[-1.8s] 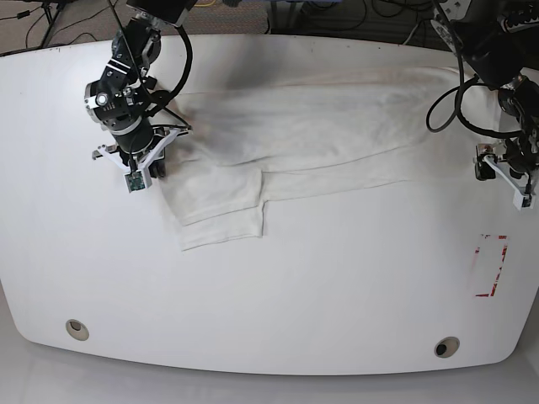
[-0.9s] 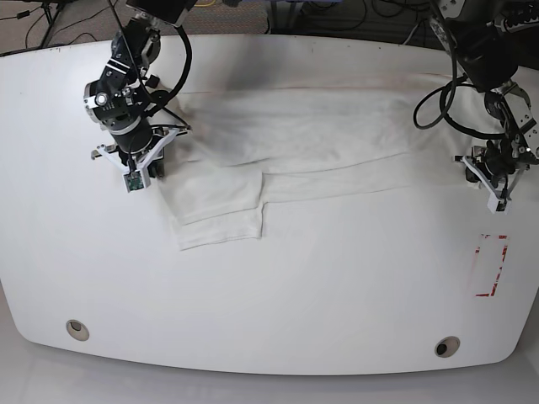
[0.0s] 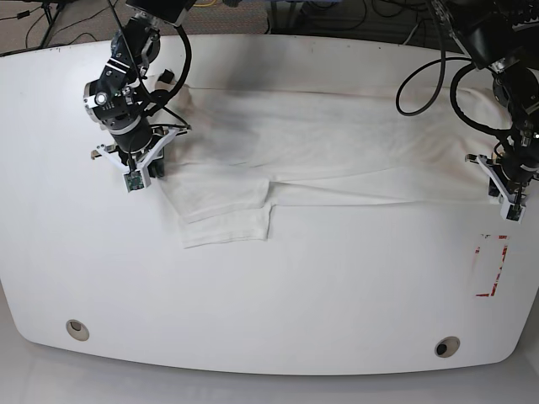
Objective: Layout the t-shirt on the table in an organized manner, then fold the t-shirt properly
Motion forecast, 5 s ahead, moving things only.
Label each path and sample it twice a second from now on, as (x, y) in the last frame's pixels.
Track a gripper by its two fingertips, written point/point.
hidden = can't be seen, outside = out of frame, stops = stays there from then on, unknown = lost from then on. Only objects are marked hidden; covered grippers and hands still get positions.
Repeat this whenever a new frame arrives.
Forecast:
robot's left gripper: (494, 198)/(493, 198) (500, 200)/(489, 197) (493, 192)/(481, 189) (497, 203)/(484, 201) (504, 211)/(482, 210) (487, 206)/(465, 204) (506, 205)/(485, 204) (507, 208)/(485, 206) (499, 209)/(479, 210) (495, 211)/(474, 211) (484, 211)/(483, 211)

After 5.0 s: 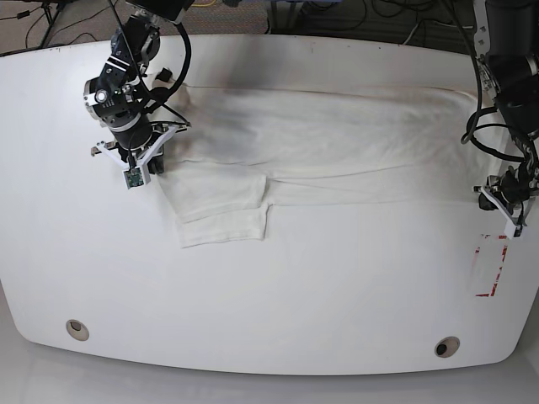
white printed t-shirt: (316, 154) (318, 155) (320, 157) (325, 182) (325, 254) (315, 291) (298, 287) (282, 283) (289, 226) (292, 202) (292, 198)
robot's left gripper: (484, 211)/(483, 211) (490, 226)/(489, 226) (509, 220)/(508, 220) (518, 246)/(517, 246) outside outside outside (529, 303)/(528, 303) (501, 187)/(500, 187) (500, 173)/(499, 172) (497, 160)/(496, 159)
robot's right gripper: (158, 173)/(156, 174) (158, 173)/(156, 174) (154, 181)/(152, 181) (134, 222)/(132, 223) (102, 313)/(100, 314) outside outside (43, 264)/(41, 265) (111, 165)/(109, 165) (117, 151)/(115, 151) (120, 143)/(118, 144)

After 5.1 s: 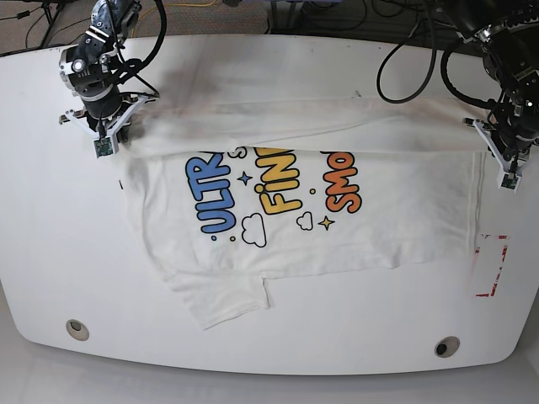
white printed t-shirt: (292, 197) (292, 193) (293, 190) (293, 189) (293, 189) (293, 189) (293, 189) (293, 190) (293, 192) (292, 188) (285, 166)
robot's left gripper: (497, 158)/(496, 158) (496, 148)/(493, 148) (505, 144)/(481, 138) (517, 171)/(493, 164) (526, 177)/(502, 172) (516, 151)/(491, 148) (514, 142)/(490, 139) (501, 119)/(478, 115) (485, 120)/(473, 119) (480, 121)/(476, 121) (479, 103)/(475, 102)
robot's right gripper: (121, 142)/(119, 142) (127, 131)/(125, 132) (142, 123)/(106, 128) (144, 136)/(104, 142) (145, 137)/(106, 143) (144, 126)/(107, 128) (141, 128)/(112, 128) (141, 128)/(115, 129) (141, 129)/(115, 129) (134, 128)/(127, 128) (121, 94)/(113, 94)

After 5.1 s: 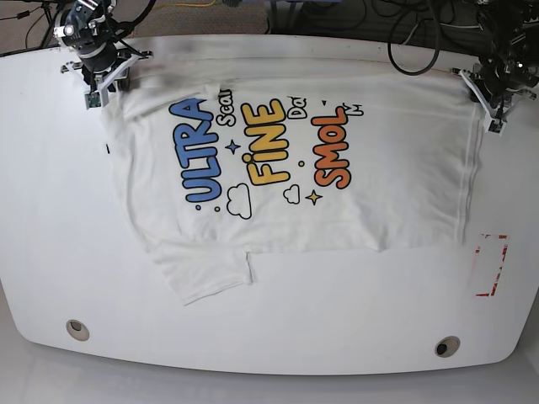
white printed t-shirt: (285, 163) (285, 152) (288, 153) stops
robot's left gripper: (479, 99)/(475, 98) (487, 89)/(481, 87) (500, 116)/(478, 109) (510, 134)/(486, 126) (519, 175)/(494, 169) (510, 234)/(485, 231) (490, 256)/(466, 251) (486, 250)/(463, 245) (490, 249)/(468, 247) (497, 238)/(477, 240) (477, 230)/(458, 232)
robot's right gripper: (121, 89)/(113, 90) (127, 80)/(102, 82) (134, 93)/(88, 96) (125, 107)/(78, 111) (124, 177)/(77, 177) (144, 223)/(102, 222) (164, 228)/(126, 224) (185, 234)/(147, 231) (183, 234)/(171, 233) (187, 232)/(185, 232) (195, 227)/(192, 227)

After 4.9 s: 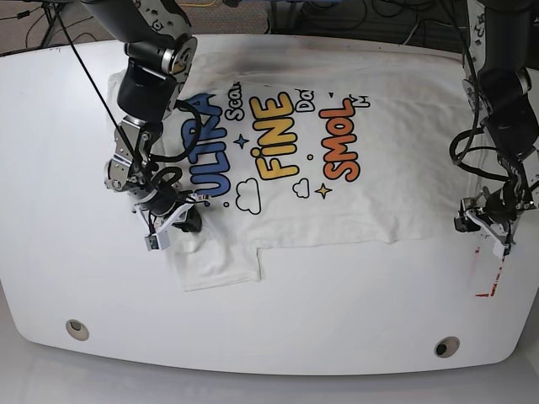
white printed t-shirt: (291, 154) (291, 154) (292, 154) (289, 153) (285, 151) (288, 146) (294, 136) (297, 123) (291, 113) (288, 108) (288, 108)
robot's left gripper: (479, 230)/(460, 232) (476, 230)/(456, 232) (468, 228)/(465, 228) (451, 232)/(450, 232) (454, 240)/(453, 240) (470, 232)/(469, 232) (482, 217)/(481, 217) (479, 182)/(478, 182) (474, 153)/(473, 152) (475, 147)/(469, 143) (484, 151)/(462, 139)
robot's right gripper: (195, 228)/(192, 228) (195, 227)/(192, 227) (195, 227)/(192, 227) (185, 227)/(183, 227) (155, 230)/(152, 230) (140, 227)/(137, 227) (127, 206)/(124, 206) (131, 164)/(128, 165) (134, 143)/(131, 144) (145, 123)/(124, 130) (167, 124)/(122, 136)

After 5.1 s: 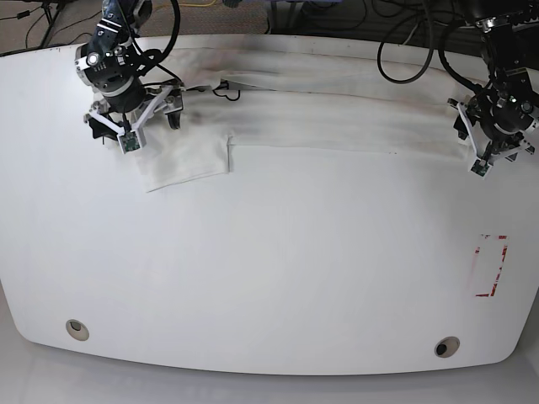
white printed t-shirt: (288, 108) (288, 108) (278, 129) (267, 146) (265, 146) (264, 146) (264, 146) (265, 146) (267, 146) stops
robot's left gripper: (484, 154)/(462, 142) (466, 137)/(445, 127) (458, 151)/(437, 142) (438, 168)/(417, 159) (441, 177)/(419, 167) (447, 204)/(425, 194) (448, 219)/(425, 208) (449, 218)/(425, 208) (449, 218)/(426, 208) (449, 218)/(426, 207) (453, 218)/(430, 207)
robot's right gripper: (173, 133)/(131, 144) (164, 132)/(160, 133) (151, 134)/(148, 134) (132, 158)/(129, 158) (132, 182)/(99, 187) (141, 211)/(106, 213) (162, 211)/(130, 213) (162, 212)/(144, 213) (166, 214)/(165, 214) (156, 222)/(155, 222) (155, 164)/(154, 164)

